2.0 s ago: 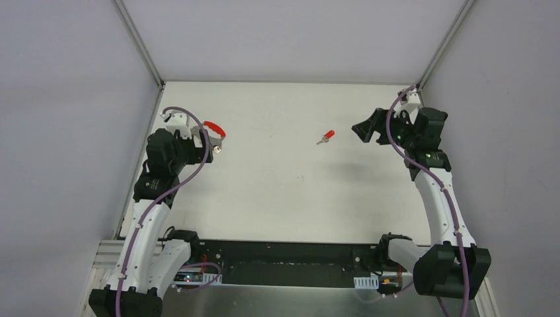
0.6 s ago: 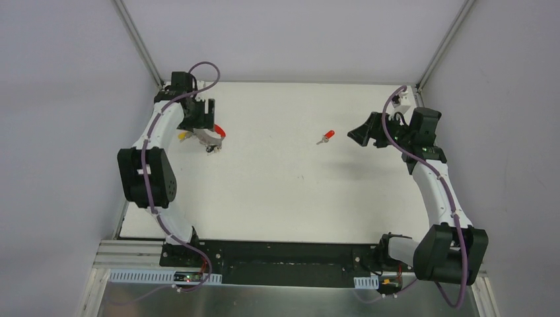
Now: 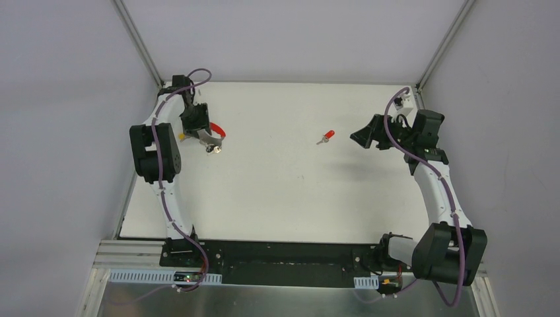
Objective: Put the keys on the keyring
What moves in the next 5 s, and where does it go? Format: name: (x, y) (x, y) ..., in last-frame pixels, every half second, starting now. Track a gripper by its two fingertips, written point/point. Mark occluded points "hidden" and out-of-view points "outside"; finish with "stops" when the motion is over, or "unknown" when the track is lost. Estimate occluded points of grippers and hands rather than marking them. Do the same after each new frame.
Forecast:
metal keyring with red grip and tagged keys: (208, 135) (208, 135) (207, 136) (239, 147) (288, 171) (290, 172) (290, 172) (288, 171) (286, 170) (280, 164) (277, 159)
robot's left gripper: (199, 136)/(211, 133) (202, 141)/(208, 138) (208, 140)/(209, 139) (240, 152)/(241, 152) (280, 171)/(283, 172) (270, 158)/(280, 161) (270, 155)/(276, 156) (272, 157)/(277, 157) (274, 156)/(275, 156) (269, 147)/(269, 147) (265, 138)/(265, 138)

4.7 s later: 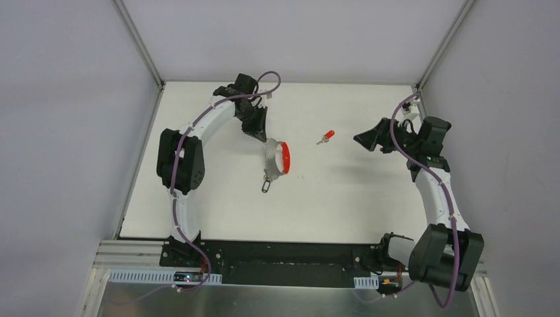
metal keyring with red grip and tagged keys: (277, 159) (277, 159) (277, 159) (286, 166) (290, 169) (289, 174) stops
robot's left gripper: (266, 140)/(267, 140) (267, 137)/(268, 137) (275, 137)/(276, 137) (289, 148)/(289, 149) (294, 152)/(295, 153) stops
robot's right gripper: (355, 136)/(369, 136) (349, 135)/(362, 135) (319, 134)/(328, 125) (298, 149)/(299, 143) (295, 156)/(296, 152) stops

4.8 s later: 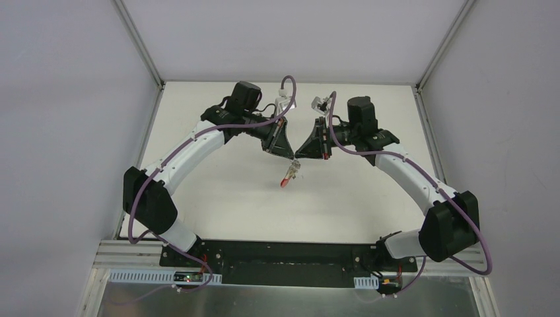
metal keyring with red grip and tagged keys: (291, 173) (291, 176) (291, 173) (290, 169) (294, 166) (295, 164) (295, 161) (296, 159) (294, 160) (292, 162) (290, 173)
robot's left gripper: (296, 156)/(296, 156) (296, 155)/(297, 156) (298, 153)/(298, 153) (293, 142)/(294, 145) (292, 140)/(294, 143) (294, 139)/(295, 140) (295, 138)/(296, 139) (296, 139)/(296, 140) (297, 141)/(297, 141) (290, 147)/(290, 148) (288, 164)/(288, 165)
robot's right gripper: (295, 155)/(295, 155) (295, 156)/(295, 155) (295, 157)/(295, 157) (295, 154)/(295, 154) (296, 147)/(296, 147) (296, 144)/(296, 144) (297, 141)/(297, 141) (298, 139)/(298, 139) (298, 141)/(298, 141) (300, 147)/(301, 144) (297, 155)/(297, 150)

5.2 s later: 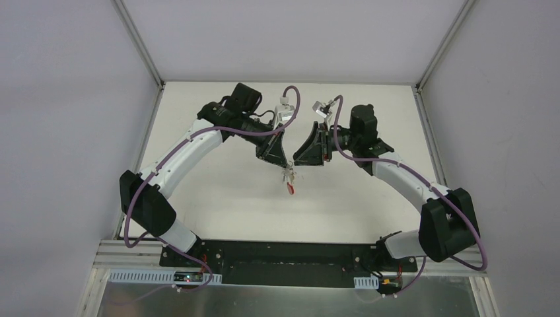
metal keyring with red grip and tagged keys: (290, 178) (291, 179) (292, 179) (295, 170) (296, 164) (298, 162) (299, 160) (297, 163) (298, 161) (299, 161) (295, 165)
robot's left gripper: (289, 164)/(289, 165) (291, 164)/(291, 164) (292, 164)/(292, 164) (292, 154)/(294, 158) (295, 142)/(296, 146) (297, 141)/(298, 143) (298, 140)/(299, 142) (299, 140)/(299, 140) (301, 138)/(301, 138) (300, 140)/(300, 140) (295, 145)/(295, 145)
robot's right gripper: (294, 162)/(293, 157) (292, 164)/(291, 162) (291, 164)/(291, 163) (294, 151)/(294, 151) (296, 146)/(296, 146) (298, 143)/(298, 143) (299, 141)/(299, 141) (300, 140)/(300, 140) (301, 140)/(301, 140) (301, 142)/(301, 142) (299, 147)/(299, 146)

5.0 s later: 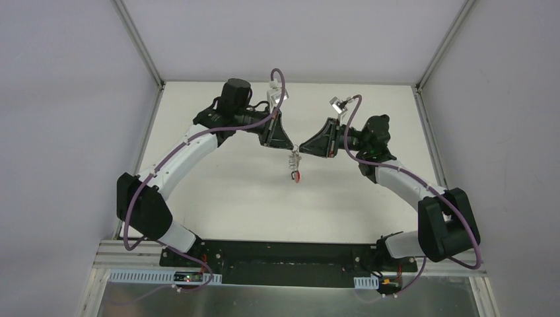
metal keyring with red grip and tagged keys: (295, 166) (288, 176) (287, 181) (292, 185) stops
robot's left gripper: (295, 146)/(295, 146) (290, 161)/(290, 161) (291, 166)/(291, 166) stops
robot's right gripper: (299, 148)/(299, 147) (295, 159)/(295, 155) (294, 168)/(293, 163) (292, 171)/(291, 167) (293, 170)/(292, 165) (293, 169)/(293, 164) (293, 171)/(292, 166) (292, 167)/(292, 160) (293, 167)/(292, 164) stops

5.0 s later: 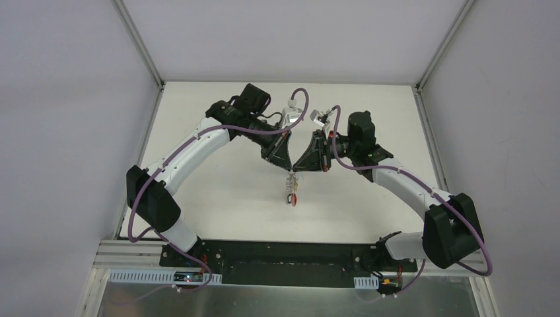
metal keyring with red grip and tagged keys: (292, 188) (292, 170) (294, 165) (296, 164) (298, 162) (300, 162) (300, 162) (299, 161) (299, 163) (284, 173) (278, 168)
robot's left gripper: (293, 167)/(294, 168) (291, 153)/(293, 156) (297, 143)/(298, 145) (299, 142)/(299, 143) (300, 141)/(300, 141) (299, 141)/(300, 142) (300, 143)/(301, 143) (301, 142)/(301, 142) (300, 145)/(300, 145) (286, 157)/(286, 157) (276, 156)/(276, 156)
robot's right gripper: (292, 168)/(292, 168) (295, 151)/(295, 151) (297, 144)/(297, 144) (300, 141)/(300, 141) (302, 140)/(302, 140) (303, 139)/(303, 139) (304, 139)/(304, 139) (304, 139)/(304, 139) (304, 142)/(304, 141) (304, 153)/(305, 147) (306, 141)/(314, 134)

